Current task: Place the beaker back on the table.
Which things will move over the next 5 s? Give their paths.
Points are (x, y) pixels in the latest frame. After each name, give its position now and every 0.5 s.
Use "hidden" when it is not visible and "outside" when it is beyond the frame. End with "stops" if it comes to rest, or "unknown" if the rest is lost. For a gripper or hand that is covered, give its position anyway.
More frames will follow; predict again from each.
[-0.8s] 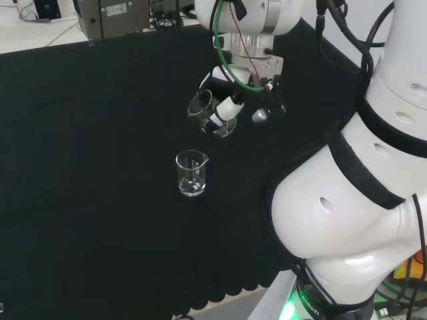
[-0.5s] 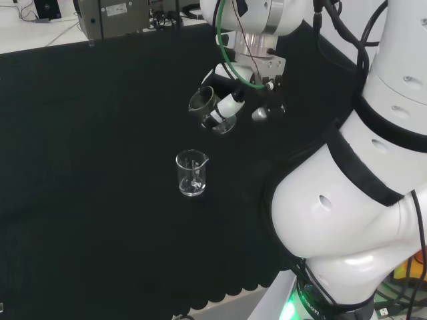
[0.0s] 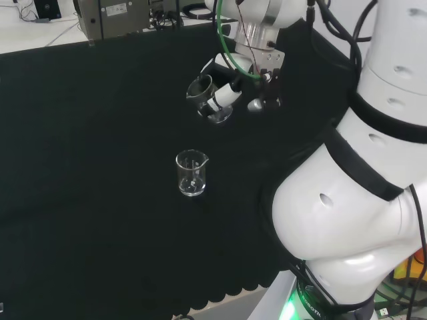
clear glass beaker: (209, 99) (198, 103) (189, 106) (185, 108) (182, 109) (179, 112) (179, 114) (182, 115) (186, 115) (190, 115) (192, 116)
robot's hand: (197, 100) (186, 105) (177, 104) (174, 106) (171, 107) (167, 110) (167, 113) (171, 116) (182, 120) (188, 117) (190, 110)

